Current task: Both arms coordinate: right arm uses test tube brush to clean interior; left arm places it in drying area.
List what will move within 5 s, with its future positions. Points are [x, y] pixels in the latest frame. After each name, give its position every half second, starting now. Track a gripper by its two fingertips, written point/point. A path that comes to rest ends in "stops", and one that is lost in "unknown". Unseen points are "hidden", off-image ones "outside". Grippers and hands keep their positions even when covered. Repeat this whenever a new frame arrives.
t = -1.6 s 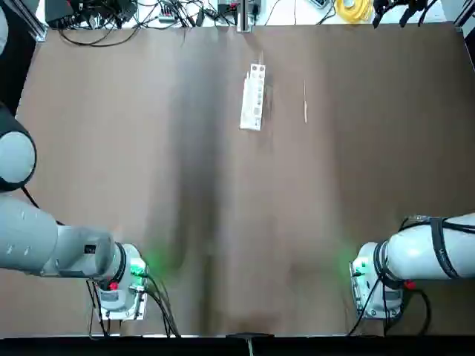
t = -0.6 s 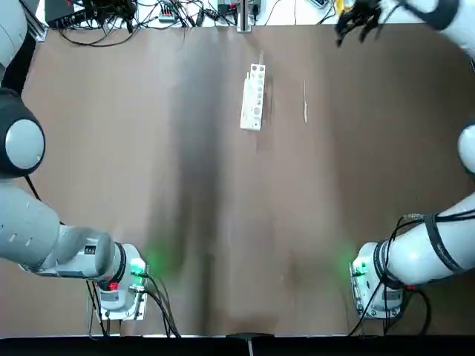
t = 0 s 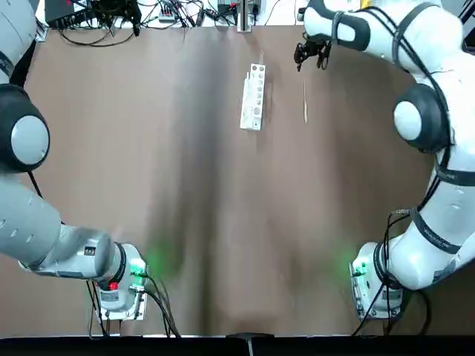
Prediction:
thin test tube brush: [305, 104] [305, 104] [305, 104] [305, 104] [305, 104] [305, 104] [308, 103] [317, 94] [319, 86] [312, 83] [297, 73]
right gripper: [299, 71]/[318, 68] [299, 78]/[315, 76] [299, 84]/[312, 83] [299, 90]/[309, 90] [301, 92]/[307, 92] [304, 94]/[305, 94] [304, 92]/[306, 92] [306, 85]/[309, 85] [307, 80]/[309, 80] [298, 75]/[301, 76] [285, 62]/[287, 64]

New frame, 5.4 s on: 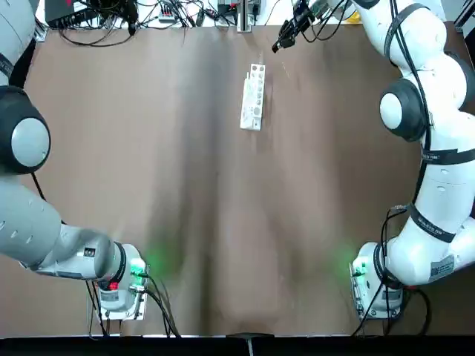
thin test tube brush: [282, 63] [274, 46] [269, 39] [264, 35] [263, 33] [262, 36] [261, 39] [261, 41] stops
right gripper: [272, 50]/[275, 53] [268, 31]/[270, 36] [265, 21]/[267, 26] [261, 15]/[263, 20] [261, 11]/[263, 16] [261, 14]/[262, 20] [260, 19]/[261, 25] stops

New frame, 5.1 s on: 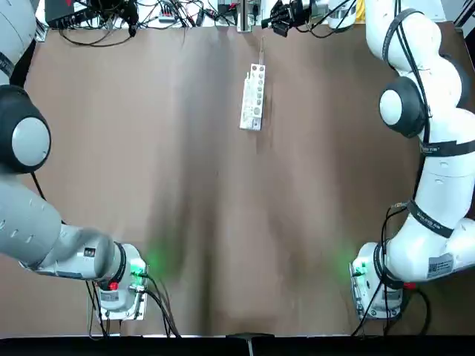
thin test tube brush: [262, 44] [262, 48] [262, 52] [261, 57] [261, 60] [261, 62] [262, 61] [263, 51] [264, 42] [269, 36] [283, 39]
right gripper: [261, 23]/[263, 28] [260, 27]/[262, 32] [260, 32]/[262, 37] [260, 38]/[261, 43] [260, 41]/[261, 46] [260, 44]/[261, 48] [260, 42]/[262, 46] [263, 31]/[264, 36] [264, 22]/[265, 27] [268, 15]/[269, 21] [281, 20]/[282, 25]

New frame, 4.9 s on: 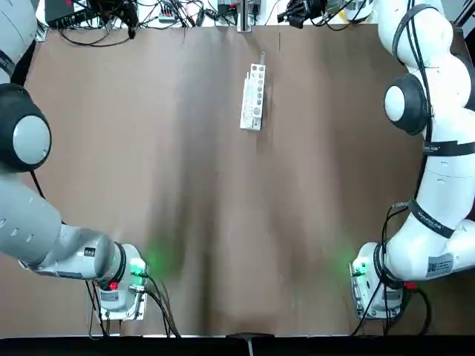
thin test tube brush: [279, 36] [293, 47] [300, 61] [304, 70] [304, 78] [302, 86] [296, 97] [297, 104] stops
left gripper: [131, 38]/[131, 22] [131, 38]/[131, 22] [132, 38]/[131, 22] [133, 38]/[131, 22] [133, 38]/[132, 22] [133, 38]/[132, 22] [134, 38]/[132, 22] [134, 38]/[132, 22] [134, 38]/[132, 22] [135, 37]/[133, 20] [143, 35]/[141, 18]
right gripper: [278, 17]/[279, 22] [289, 29]/[290, 33] [293, 43]/[295, 46] [296, 52]/[298, 55] [297, 61]/[299, 64] [296, 72]/[299, 74] [292, 84]/[294, 85] [294, 93]/[297, 94] [293, 95]/[299, 97] [301, 76]/[314, 81] [318, 51]/[338, 58]

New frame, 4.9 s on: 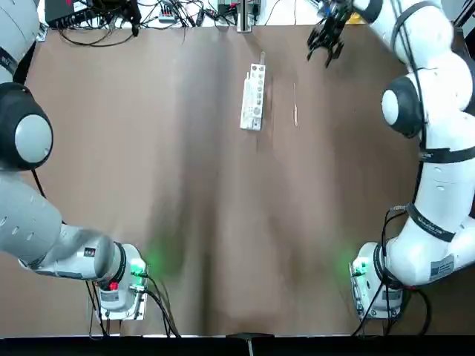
left gripper: [136, 36]/[134, 19] [163, 32]/[160, 15] [189, 30]/[186, 12] [211, 34]/[209, 16] [229, 42]/[225, 24] [243, 56]/[240, 39] [253, 66]/[250, 49] [259, 72]/[257, 56] [263, 73]/[261, 59] [265, 72]/[263, 61] [266, 72]/[263, 63]
right gripper: [308, 60]/[327, 67] [347, 27]/[371, 32] [377, 5]/[404, 9] [381, 20]/[408, 24] [380, 26]/[408, 26] [381, 25]/[409, 24] [385, 25]/[413, 25] [385, 25]/[413, 25] stops

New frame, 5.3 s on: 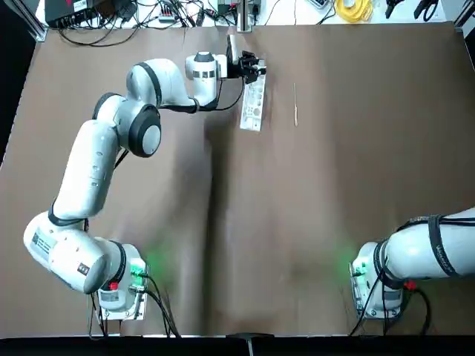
clear glass test tube: [263, 67] [263, 67] [263, 68] [263, 68] [263, 65] [261, 56] [262, 42] [261, 30] [258, 26] [254, 24] [252, 23]
left gripper: [266, 71]/[263, 63] [266, 70]/[264, 62] [266, 70]/[265, 64] [266, 70]/[266, 65] [266, 66]/[265, 61] [265, 54]/[264, 50] [266, 35]/[265, 30] [265, 18]/[264, 13] [261, 10]/[260, 5] [254, 6]/[253, 2] [249, 5]/[248, 1]

